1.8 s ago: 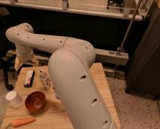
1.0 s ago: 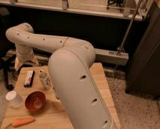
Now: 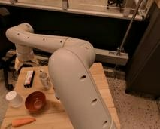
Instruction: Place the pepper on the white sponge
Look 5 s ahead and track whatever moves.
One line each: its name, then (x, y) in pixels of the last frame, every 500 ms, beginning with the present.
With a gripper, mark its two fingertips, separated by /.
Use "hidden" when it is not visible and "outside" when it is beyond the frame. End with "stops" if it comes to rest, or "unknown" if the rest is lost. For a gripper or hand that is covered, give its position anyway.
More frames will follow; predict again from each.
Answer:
robot's right gripper: (18, 70)/(36, 64) (18, 70)/(36, 64) (18, 70)/(36, 64) (16, 70)/(35, 63) (2, 80)/(21, 68) outside/(15, 82) (2, 110)/(16, 92) (2, 115)/(16, 96) (2, 115)/(16, 96) outside/(9, 106) outside/(10, 113)

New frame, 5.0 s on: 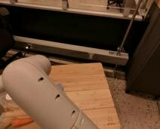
orange carrot-like pepper: (22, 122) (22, 122) (22, 122) (22, 122) (23, 121) (23, 121) (19, 121) (25, 112) (38, 105) (51, 102) (55, 99)
robot's right gripper: outside/(10, 113) outside/(14, 118) outside/(17, 117) outside/(19, 115) outside/(19, 118) (14, 127)/(17, 120) (11, 124)/(14, 118) (15, 112)/(18, 106) (31, 100)/(35, 95) (45, 99)/(49, 95) (51, 97)/(56, 93)

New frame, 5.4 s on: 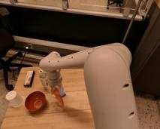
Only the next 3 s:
orange carrot-like pepper: (58, 97) (56, 92) (57, 91) (59, 91) (60, 91) (60, 90) (61, 90)
robot's right gripper: (54, 92)/(58, 89) (51, 88)/(56, 85) (53, 87)/(57, 85) (55, 88)/(59, 86) (55, 87)/(60, 85) (52, 88)/(63, 82) (50, 89)/(64, 82)

